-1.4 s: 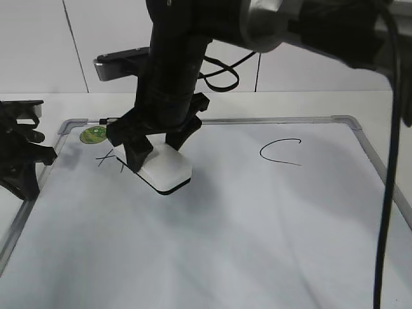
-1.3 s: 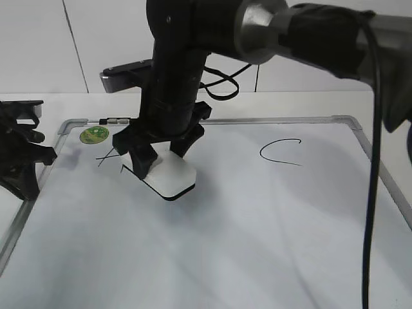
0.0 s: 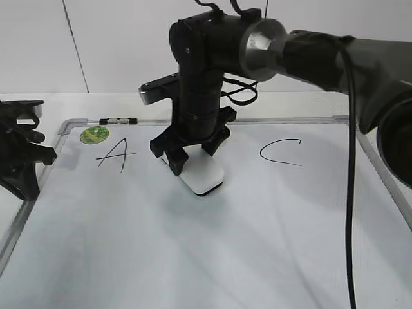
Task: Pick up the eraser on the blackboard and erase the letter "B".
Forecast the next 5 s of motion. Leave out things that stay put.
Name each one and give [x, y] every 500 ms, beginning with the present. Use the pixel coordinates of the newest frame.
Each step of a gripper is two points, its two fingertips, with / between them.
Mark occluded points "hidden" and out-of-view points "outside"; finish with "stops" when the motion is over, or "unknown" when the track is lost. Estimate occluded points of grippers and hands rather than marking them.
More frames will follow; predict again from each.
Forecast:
white eraser with black base: [194, 170] [186, 170] [179, 170] [172, 171] [188, 147] [241, 138] [294, 129] [347, 120] [389, 170] [396, 183] [391, 183]
robot's right gripper: [179, 167]/[206, 153] [167, 174]/[194, 160] [147, 185]/[175, 170] [155, 171]/[183, 158] [174, 143]/[201, 135] [181, 115]/[209, 108] [201, 92]/[233, 85] [311, 111]/[350, 103] [375, 182]/outside [385, 177]/outside [373, 180]/outside

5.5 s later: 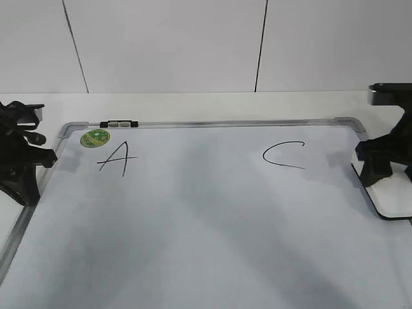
white eraser with black base: [387, 184] [385, 185] [382, 185] [382, 186] [382, 188] [381, 190] stops
robot's left gripper: [65, 187]/[68, 187] [65, 187]/[68, 187] [65, 187]/[68, 187] [65, 187]/[68, 187] [65, 187]/[68, 187] [65, 187]/[68, 187] [65, 188]/[70, 188] [64, 172]/[82, 172] [59, 138]/[78, 138] [16, 113]/[38, 114] outside
robot's right gripper: [368, 180]/[406, 180] [366, 181]/[404, 179] [364, 181]/[401, 180] [364, 181]/[401, 180] [362, 183]/[404, 181] [365, 180]/[408, 178] [372, 166]/outside [376, 172]/outside [376, 149]/outside outside outside

